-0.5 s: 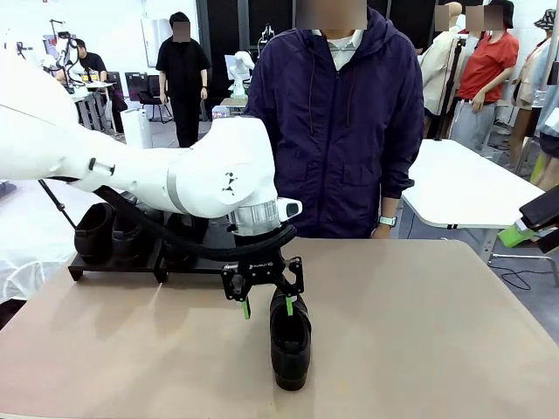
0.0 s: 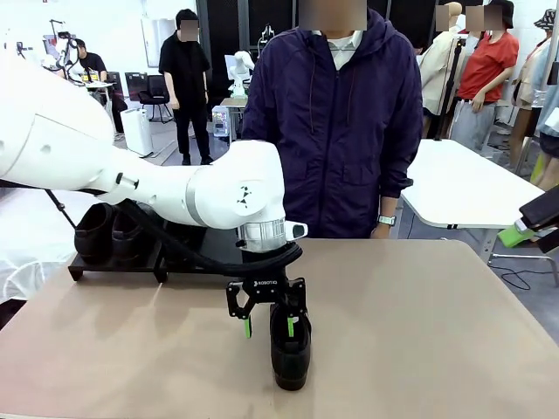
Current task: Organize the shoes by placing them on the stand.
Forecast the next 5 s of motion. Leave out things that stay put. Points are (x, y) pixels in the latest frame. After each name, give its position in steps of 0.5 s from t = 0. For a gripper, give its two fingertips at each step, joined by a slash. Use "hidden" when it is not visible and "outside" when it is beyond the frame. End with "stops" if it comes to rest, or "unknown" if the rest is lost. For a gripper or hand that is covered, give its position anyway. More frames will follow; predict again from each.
black leather shoe: (290, 338) (290, 338) (290, 338) (290, 338) (284, 303) (278, 269) (263, 251) (259, 249) (249, 234) (228, 212) (224, 213)
robot's left gripper: (292, 331)/(254, 332) (292, 338)/(255, 338) (286, 331)/(263, 331) (274, 332)/(272, 332) (275, 329)/(274, 329) (273, 270)/(271, 270) (231, 239)/(229, 240) (245, 250)/(243, 250) (230, 232)/(228, 232) (212, 213)/(211, 213) (207, 216)/(205, 216)

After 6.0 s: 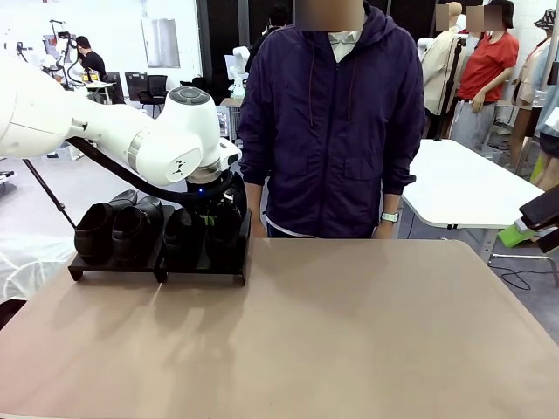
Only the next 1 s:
black leather shoe: (226, 220) (223, 223) (219, 230)

